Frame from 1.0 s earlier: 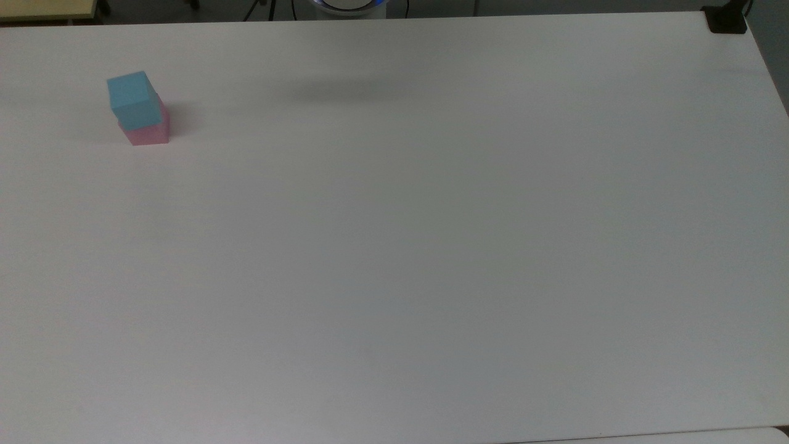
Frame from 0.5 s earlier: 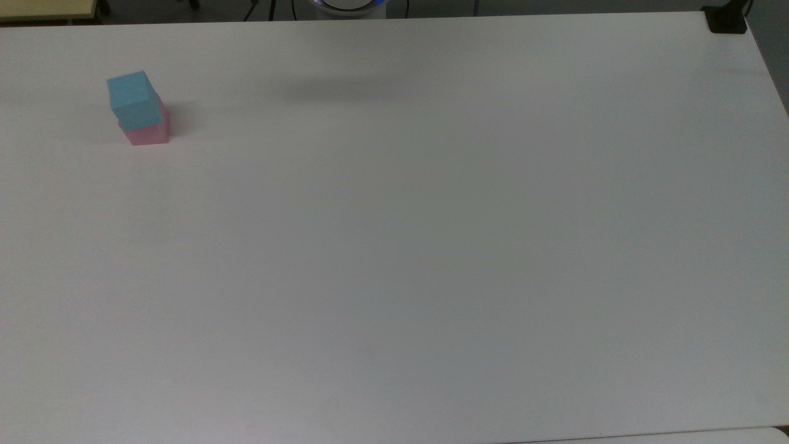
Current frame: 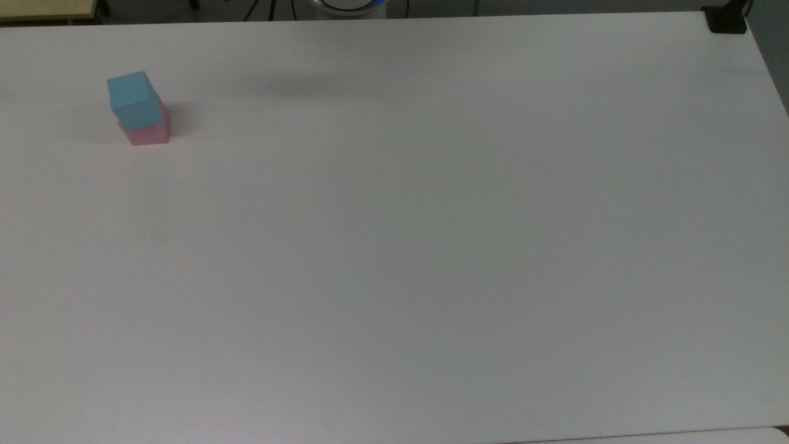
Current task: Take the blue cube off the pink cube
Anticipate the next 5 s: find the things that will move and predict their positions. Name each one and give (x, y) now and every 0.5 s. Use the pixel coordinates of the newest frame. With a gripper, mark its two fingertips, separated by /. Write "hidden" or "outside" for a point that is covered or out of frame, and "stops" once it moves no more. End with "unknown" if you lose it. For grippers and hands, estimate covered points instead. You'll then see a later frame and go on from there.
blue cube: (134, 101) (134, 101) (134, 101) (134, 101) (136, 99) (156, 90) (249, 83) (406, 82) (487, 82) (514, 105) (524, 114)
gripper: outside (93, 44)/(157, 47) (98, 77)/(158, 72) (98, 89)/(155, 82) (108, 101)/(154, 94) (129, 84)/(163, 77) (234, 89)/(268, 82) (391, 83)/(424, 76) (479, 95)/(508, 88) (511, 119)/(539, 113) (502, 121)/(550, 115)

